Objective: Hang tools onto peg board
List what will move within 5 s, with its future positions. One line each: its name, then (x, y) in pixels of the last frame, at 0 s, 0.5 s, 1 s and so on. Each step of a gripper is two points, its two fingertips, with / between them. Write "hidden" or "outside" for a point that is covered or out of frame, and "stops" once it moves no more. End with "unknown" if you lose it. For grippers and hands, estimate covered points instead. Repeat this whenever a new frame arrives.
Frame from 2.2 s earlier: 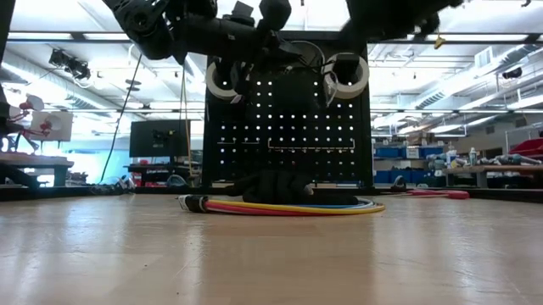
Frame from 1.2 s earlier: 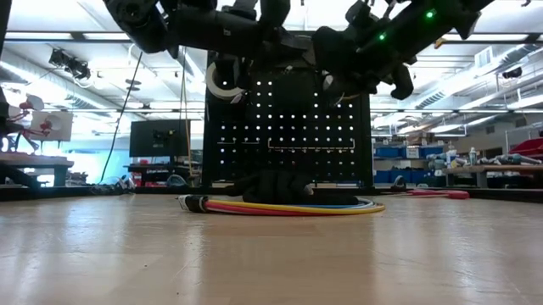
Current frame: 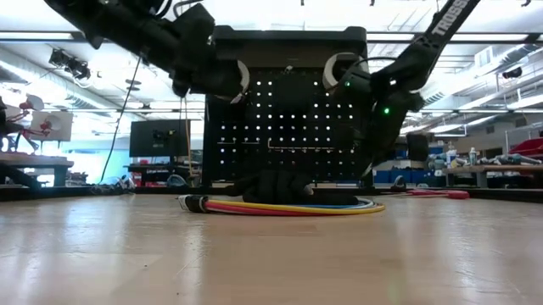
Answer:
clear safety glasses: (362, 161) (361, 165) (363, 168) (364, 170) (369, 172) (377, 176) (369, 181) (361, 186) (364, 183) (362, 180) (341, 157)
robot's left gripper: (238, 94)/(242, 89) (230, 106)/(233, 104) (229, 107)/(232, 106) (228, 108)/(232, 107) (223, 106)/(226, 104) (182, 100)/(187, 99) (167, 118)/(173, 116) (149, 133)/(158, 133) (152, 132)/(160, 132) (168, 122)/(176, 121) (176, 119)/(182, 118)
robot's right gripper: (370, 166)/(371, 166) (371, 170)/(372, 170) (373, 169)/(374, 169) (373, 172)/(375, 173) (373, 178)/(378, 179) (378, 180)/(397, 179) (373, 185)/(397, 182) (389, 193)/(412, 186) (377, 166)/(397, 165) (360, 167)/(380, 170) (361, 179)/(364, 179)

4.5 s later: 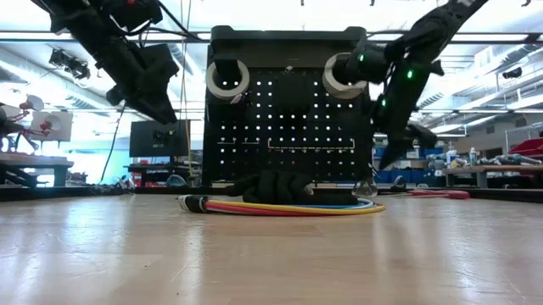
clear safety glasses: (362, 180) (341, 157) (318, 130) (291, 81) (269, 43) (271, 48) (270, 56) (271, 61) (268, 56) (280, 65) (332, 96)
robot's left gripper: (168, 122)/(176, 121) (176, 119)/(182, 118) (206, 102)/(207, 94) (249, 75)/(250, 62) (269, 68)/(273, 56) (276, 69)/(276, 67) (280, 76)/(280, 73) (284, 89)/(285, 86) (282, 75)/(282, 73) (282, 80)/(282, 75) (264, 117)/(265, 107)
robot's right gripper: (360, 167)/(380, 170) (361, 179)/(364, 179) (330, 106)/(331, 107) (296, 57)/(297, 57) (289, 54)/(291, 54) (293, 43)/(300, 46) (285, 3)/(290, 14) (280, 26)/(280, 26) (294, 57)/(302, 69) (285, 83)/(285, 84) (350, 93)/(351, 93)

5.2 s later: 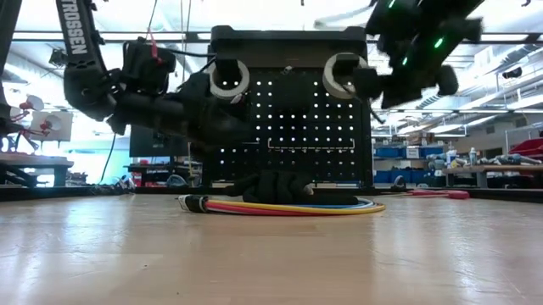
clear safety glasses: (352, 108) (358, 149) (363, 160) (367, 164) (367, 166) (359, 167) (349, 169) (343, 170) stops
robot's left gripper: (249, 138)/(251, 130) (240, 160)/(242, 155) (236, 168)/(239, 163) (236, 168)/(239, 164) (235, 170)/(238, 166) (234, 163)/(237, 160) (228, 154)/(231, 151) (224, 150)/(227, 147) (227, 144)/(230, 141) (221, 138)/(226, 135) (167, 152)/(173, 151)
robot's right gripper: (384, 108)/(385, 108) (384, 151)/(385, 151) (385, 157)/(386, 157) (386, 166)/(387, 166) (380, 178)/(391, 175) (376, 178)/(399, 172) (364, 171)/(387, 165) (354, 159)/(364, 156) (355, 155)/(363, 153) (355, 147)/(361, 146) (356, 155)/(362, 154)

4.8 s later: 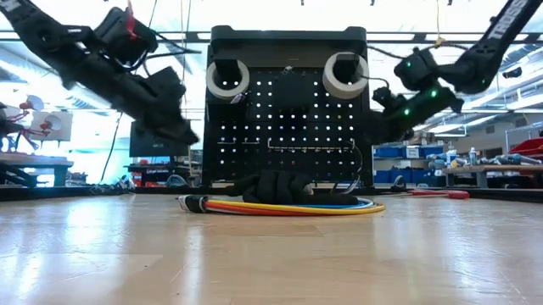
robot's left gripper: (194, 142)/(199, 140) (147, 159)/(155, 158) (134, 167)/(142, 167) (118, 180)/(128, 180) (124, 160)/(134, 161) (119, 166)/(128, 169) (107, 161)/(115, 164) (110, 169)/(119, 174) (103, 179)/(109, 183) (80, 172)/(81, 175) (102, 181)/(108, 182)
robot's right gripper: (357, 146)/(362, 146) (350, 146)/(356, 146) (349, 149)/(355, 150) (359, 118)/(364, 123) (364, 110)/(369, 116) (372, 100)/(372, 108) (400, 83)/(393, 94) (412, 34)/(400, 53) (417, 20)/(403, 40) (418, 30)/(404, 50) (406, 41)/(395, 60)

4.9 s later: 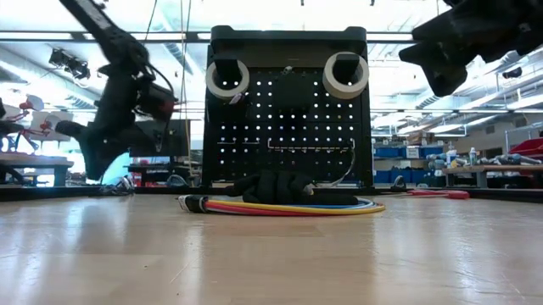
black-framed safety glasses: (113, 187) (120, 187) (125, 187) (131, 186) (187, 152) (327, 112) (348, 96) (356, 89) (355, 86) (357, 77) (364, 57)
robot's left gripper: (90, 178)/(95, 179) (120, 176)/(132, 176) (122, 188)/(135, 188) (136, 191)/(136, 191) (191, 156)/(191, 156) (312, 131)/(312, 132) (348, 117)/(348, 117) (351, 110)/(351, 110) (350, 105)/(350, 106) (352, 103)/(352, 103) (359, 90)/(362, 92)
robot's right gripper: (411, 37)/(399, 57) (396, 56)/(385, 76) (407, 78)/(396, 98) (415, 80)/(403, 99) (400, 96)/(397, 107) (372, 90)/(379, 101) (347, 73)/(358, 86) (331, 81)/(340, 90) (330, 89)/(341, 99) (332, 83)/(339, 92) (342, 63)/(343, 77)

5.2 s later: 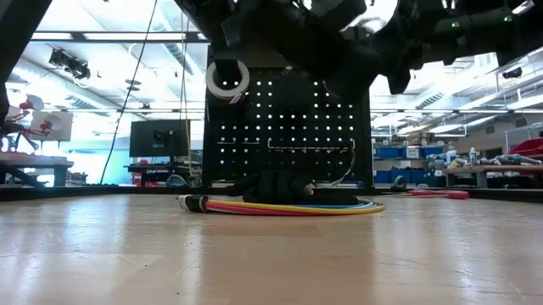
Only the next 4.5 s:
black-framed safety glasses: (367, 49) (377, 36) (393, 36) (403, 38) (389, 49) (375, 53) (367, 54) (346, 58) (335, 93) (339, 139)
robot's left gripper: (359, 79)/(364, 82) (342, 68)/(346, 70) (385, 51)/(390, 46) (366, 70)/(369, 66) (377, 71)/(390, 61) (389, 63)/(405, 50) (387, 61)/(394, 56) (348, 74)/(354, 73) (338, 135)/(345, 136) (338, 153)/(342, 157)
robot's right gripper: (344, 54)/(344, 63) (367, 6)/(364, 11) outside (391, 5)/(387, 10) (375, 31)/(372, 35) (373, 24)/(370, 28) (371, 23)/(364, 38) (405, 49)/(395, 70) (401, 79)/(400, 93) (421, 111)/(419, 123)

